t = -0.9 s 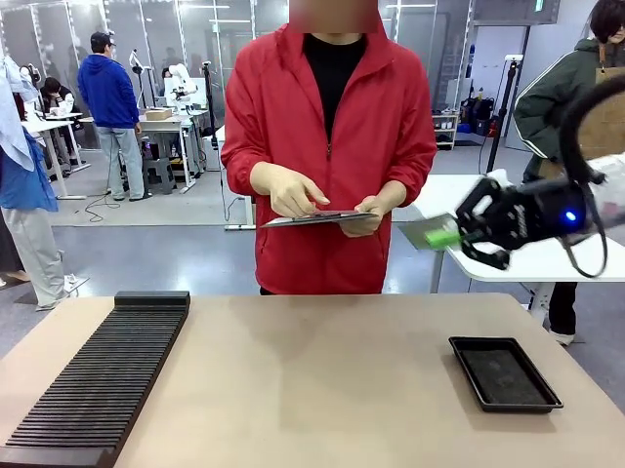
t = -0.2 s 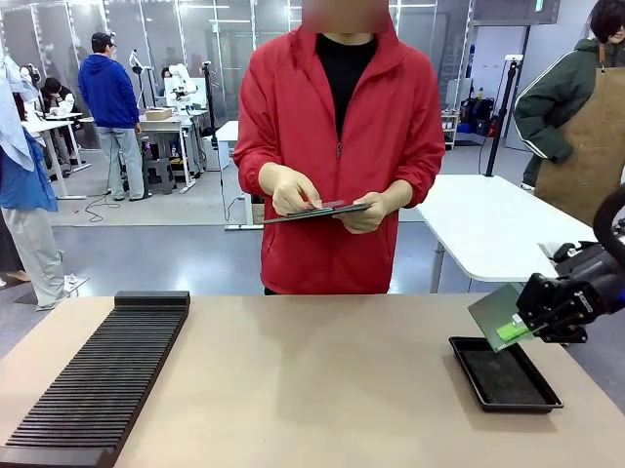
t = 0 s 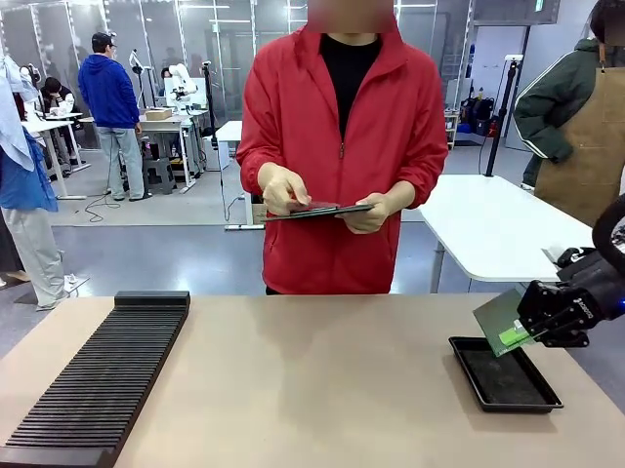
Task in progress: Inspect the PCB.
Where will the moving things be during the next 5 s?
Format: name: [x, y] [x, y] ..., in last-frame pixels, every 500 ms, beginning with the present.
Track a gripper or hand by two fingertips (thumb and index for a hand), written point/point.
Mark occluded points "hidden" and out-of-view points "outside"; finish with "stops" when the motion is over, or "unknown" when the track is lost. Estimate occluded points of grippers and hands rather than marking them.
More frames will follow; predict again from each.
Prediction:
green circuit board: [507, 322] [508, 325] [507, 348] [500, 355] [495, 359] [491, 363] [493, 368] stops
black clipboard with paper: [319, 212] [331, 214] [330, 215] [313, 215] [309, 214] [309, 212] [323, 212] [333, 214] stops
thin pen: [313, 204] [289, 184] [284, 168] [287, 173] [285, 179] [282, 185] [291, 187] [293, 189] [296, 188] [288, 186] [262, 184]
hand on the left: [307, 202]/[297, 207] [292, 179]/[296, 184] [277, 156]/[298, 169] [273, 155]/[300, 177] [280, 168]/[298, 187] [288, 182]/[295, 197] [299, 185]/[304, 199] [301, 188]/[307, 200] [304, 186]/[309, 199] [291, 179]/[302, 192] [260, 175]/[277, 185]
hand on the right: [356, 203]/[337, 215] [368, 208]/[347, 219] [365, 209]/[345, 220] [349, 208]/[330, 220] [345, 206]/[325, 218] [345, 204]/[324, 216] [356, 205]/[336, 216] [365, 206]/[345, 219] stops
robot's right gripper: [503, 342]/[502, 341] [503, 343]/[503, 342] [509, 373]/[508, 373] [498, 377]/[497, 376] [490, 378]/[489, 377] [496, 380]/[478, 370] [514, 382]/[479, 365] [540, 374]/[493, 356] stops

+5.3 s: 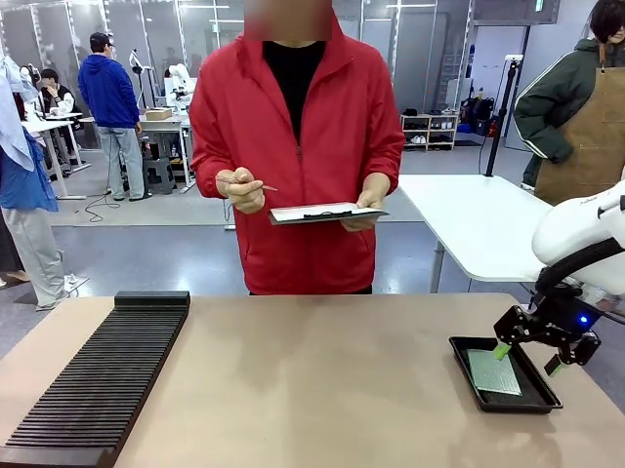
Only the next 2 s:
black clipboard with paper: [327, 213] [305, 212] [304, 213] [316, 208] [326, 205]
thin pen: [246, 183] [239, 189] [237, 176] [264, 177] [286, 177]
hand on the left: [244, 176]/[262, 184] [235, 182]/[254, 189] [233, 172]/[254, 174] [264, 172]/[280, 178] [288, 173]/[302, 181]
hand on the right: [359, 204]/[341, 221] [339, 203]/[322, 218] [340, 205]/[323, 219] [352, 202]/[333, 214] [361, 200]/[341, 210]
robot's right gripper: [545, 374]/[497, 356] [561, 355]/[513, 332] outside outside outside

